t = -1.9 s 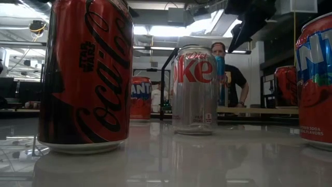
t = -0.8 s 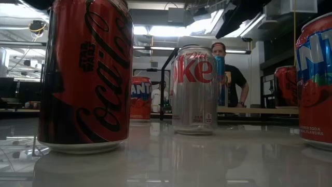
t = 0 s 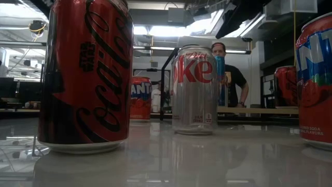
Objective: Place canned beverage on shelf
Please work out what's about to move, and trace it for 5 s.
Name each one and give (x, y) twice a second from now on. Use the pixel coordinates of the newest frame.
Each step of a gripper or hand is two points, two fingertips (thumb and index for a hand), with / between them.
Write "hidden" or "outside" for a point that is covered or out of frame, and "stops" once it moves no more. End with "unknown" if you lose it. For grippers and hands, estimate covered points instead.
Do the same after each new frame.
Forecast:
red Fanta strawberry can: (139, 99) (139, 99) (139, 99) (139, 99) (139, 99) (139, 99) (139, 99) (139, 99) (140, 99) (144, 99) (147, 99)
human hand: outside outside outside outside outside outside outside outside outside (131, 83)/(137, 76) (133, 75)/(139, 70)
robot's left gripper: (127, 82)/(127, 81) (125, 89)/(125, 89) (119, 93)/(119, 94) (120, 92)/(120, 94) (119, 93)/(120, 94) (123, 93)/(123, 94) (125, 93)/(126, 93) (125, 91)/(127, 91) (124, 79)/(127, 77) (123, 65)/(125, 60) (121, 49)/(122, 40)

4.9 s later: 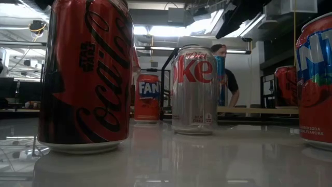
robot's left gripper: (121, 50)/(123, 42) (120, 43)/(118, 31) (115, 54)/(114, 41) (116, 79)/(116, 69) (118, 82)/(118, 74) (119, 83)/(118, 73) (119, 83)/(118, 72) (119, 84)/(118, 71) (122, 81)/(121, 66) (124, 78)/(124, 62) (127, 61)/(127, 39)

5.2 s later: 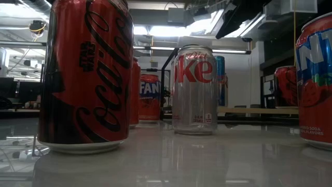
red Fanta strawberry can: (122, 92) (122, 92) (122, 92) (130, 91) (140, 91) (142, 91) stops
robot's left gripper: (128, 52)/(126, 27) (114, 48)/(106, 30) (99, 82)/(99, 79) (108, 92)/(109, 86) (120, 82)/(122, 67) (121, 79)/(122, 63) (116, 84)/(116, 74) (120, 80)/(122, 66) (126, 73)/(128, 57) stops
robot's right gripper: (226, 29)/(217, 38) (228, 25)/(217, 36) (215, 12)/(206, 24) (205, 1)/(200, 17) (196, 16)/(191, 31) (191, 6)/(183, 24) outside/(180, 3) outside/(170, 12) (167, 1)/(161, 22) outside/(156, 12) outside/(150, 12)

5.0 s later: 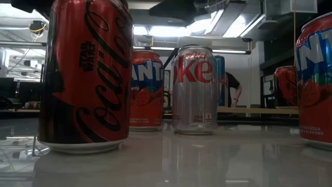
red Fanta strawberry can: (143, 91) (143, 91) (143, 91) (143, 91) (143, 91) (143, 91) (143, 91) (143, 91) (143, 90) (146, 76) (162, 28)
robot's left gripper: (127, 73)/(127, 58) (125, 74)/(126, 59) (125, 74)/(125, 60) (126, 74)/(124, 61) (126, 74)/(124, 61) (125, 75)/(122, 61) (125, 74)/(123, 60) (125, 74)/(123, 60) (125, 74)/(123, 60) (117, 64)/(113, 48) (117, 60)/(112, 43)
robot's right gripper: outside/(150, 12) (135, 3)/(141, 28) (133, 2)/(141, 28) (133, 3)/(142, 29) (132, 15)/(141, 37) (135, 49)/(145, 62) (135, 65)/(145, 74) (135, 66)/(143, 73) (134, 65)/(142, 72) (135, 46)/(142, 58) outside/(153, 13)

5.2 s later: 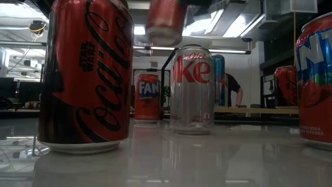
red Fanta strawberry can: (168, 9) (218, 1) (241, 20) (246, 43) (247, 65) (246, 75) (244, 85) (241, 90) (237, 90) stops
robot's right gripper: outside outside outside/(236, 10) (241, 26)/(239, 34) (243, 53)/(243, 58) (240, 68)/(242, 70) (236, 76)/(239, 78) (238, 77)/(240, 80) (232, 79)/(234, 81) (233, 80)/(234, 82) (234, 83)/(236, 84)

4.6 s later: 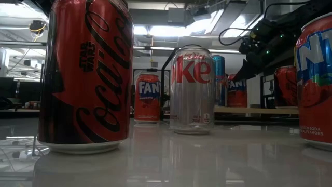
robot's left gripper: (119, 59)/(118, 44) (119, 59)/(118, 44) (119, 59)/(118, 44) (119, 59)/(118, 44) (119, 59)/(118, 44) (119, 59)/(116, 43) (134, 34)/(130, 0) (137, 31)/outside (143, 43)/(148, 28) (139, 56)/(144, 49) (138, 57)/(143, 50)
robot's right gripper: (233, 81)/(235, 82) (234, 83)/(236, 84) (234, 79)/(236, 80) (241, 66)/(243, 69) (249, 49)/(250, 56) (255, 33)/(250, 45) (256, 21)/(248, 37) (252, 4)/(239, 22) (244, 14)/(230, 31) outside/(221, 19) outside/(215, 1)

